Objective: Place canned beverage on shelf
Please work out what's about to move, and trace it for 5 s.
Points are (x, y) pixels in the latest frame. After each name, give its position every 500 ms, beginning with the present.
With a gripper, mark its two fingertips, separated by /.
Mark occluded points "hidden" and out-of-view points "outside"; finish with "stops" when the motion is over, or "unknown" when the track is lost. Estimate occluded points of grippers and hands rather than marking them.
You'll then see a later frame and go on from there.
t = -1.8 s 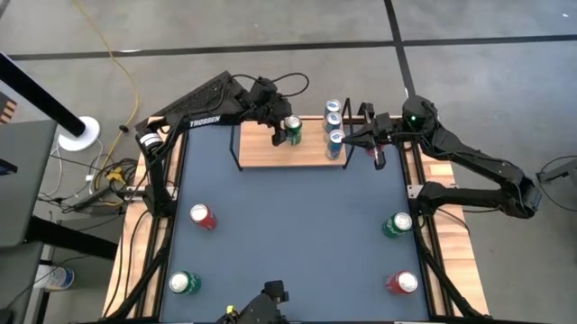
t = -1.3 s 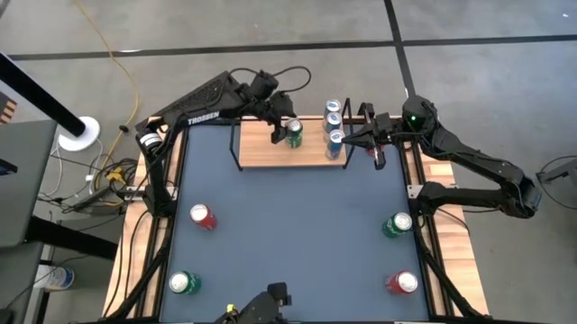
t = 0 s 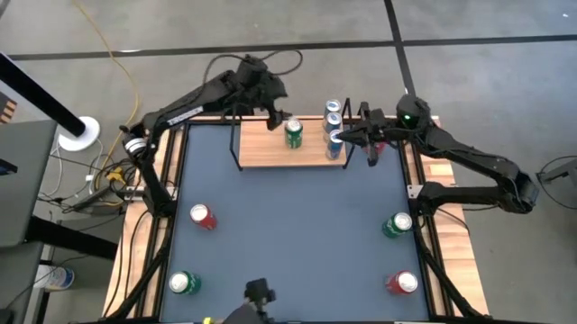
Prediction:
robot's left gripper: (287, 96)/(292, 114) (251, 116)/(259, 133) (218, 123)/(228, 137) (209, 133)/(210, 134) (206, 140)/(206, 140) (212, 149)/(212, 149) stops
robot's right gripper: (336, 136)/(336, 135) (303, 126)/(303, 126) (286, 117)/(286, 116) (287, 123)/(288, 110) (288, 125)/(287, 110) (290, 128)/(288, 113) (291, 131)/(289, 117) (291, 130)/(291, 117) (286, 127)/(290, 118) (284, 126)/(292, 118) (289, 117)/(300, 112)

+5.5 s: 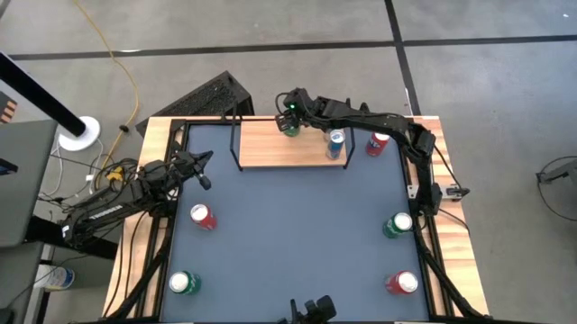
robot's right gripper: (287, 114)/(298, 110) (285, 112)/(296, 109) (285, 111)/(296, 108) (287, 108)/(298, 105) (284, 111)/(297, 107) (281, 110)/(295, 106) (276, 105)/(290, 98) (277, 114)/(286, 102) (280, 113)/(289, 101) (283, 114)/(292, 102) (283, 116)/(292, 106)

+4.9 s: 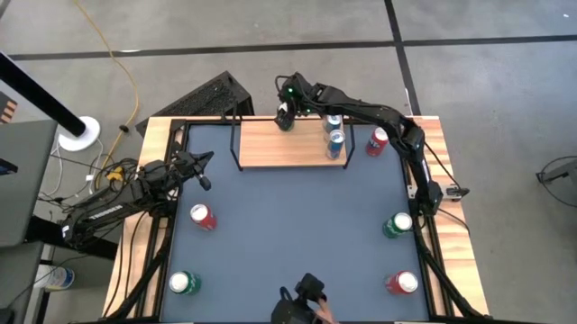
robot's right gripper: (282, 116)/(291, 105) (286, 119)/(296, 111) (286, 120)/(296, 112) (280, 115)/(294, 103) (284, 121)/(297, 105) (312, 178)/(320, 158) (336, 235)/(347, 215) (365, 233)/(382, 219) (388, 224)/(406, 212) (397, 224)/(416, 214) (393, 229)/(410, 218)

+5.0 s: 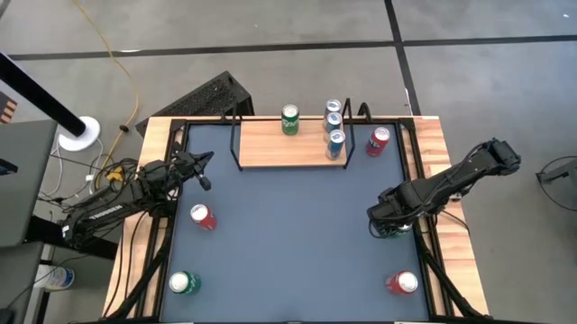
green soda can: (397, 225) (398, 226) (371, 215) (318, 188) (296, 164) (295, 144) (297, 143) (299, 146) stops
robot's right gripper: (393, 229)/(410, 218) (395, 231)/(409, 222) (370, 222)/(384, 213) (316, 189)/(325, 177) (297, 167)/(302, 153) (299, 145)/(302, 130) (305, 143)/(305, 128) (307, 148)/(308, 134) stops

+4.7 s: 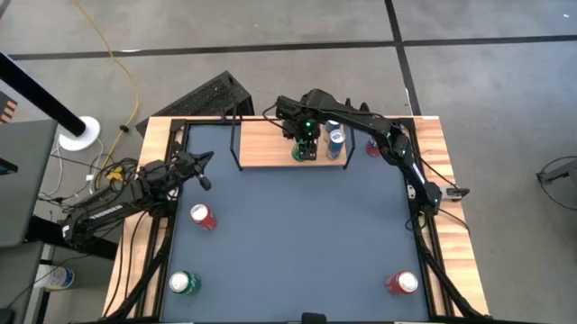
robot's right gripper: (308, 151)/(310, 137) (306, 150)/(307, 136) (301, 149)/(301, 133) (302, 149)/(301, 134) (301, 147)/(300, 131) (301, 149)/(300, 129) (295, 147)/(294, 127) (294, 145)/(293, 127) (308, 148)/(310, 134) (313, 152)/(313, 151) (309, 142)/(309, 142)

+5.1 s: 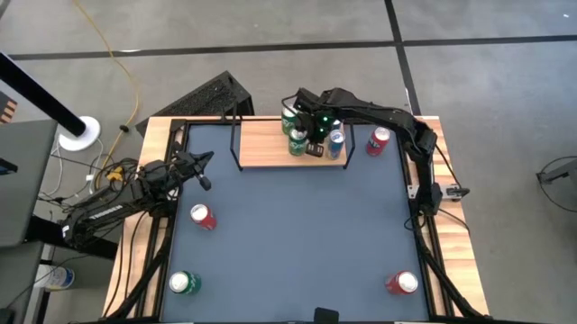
robot's right gripper: (310, 144)/(310, 144) (304, 146)/(304, 146) (301, 144)/(301, 144) (292, 146)/(292, 146) (293, 143)/(293, 143) (291, 141)/(291, 141) (289, 138)/(289, 138) (291, 140)/(291, 140) stops

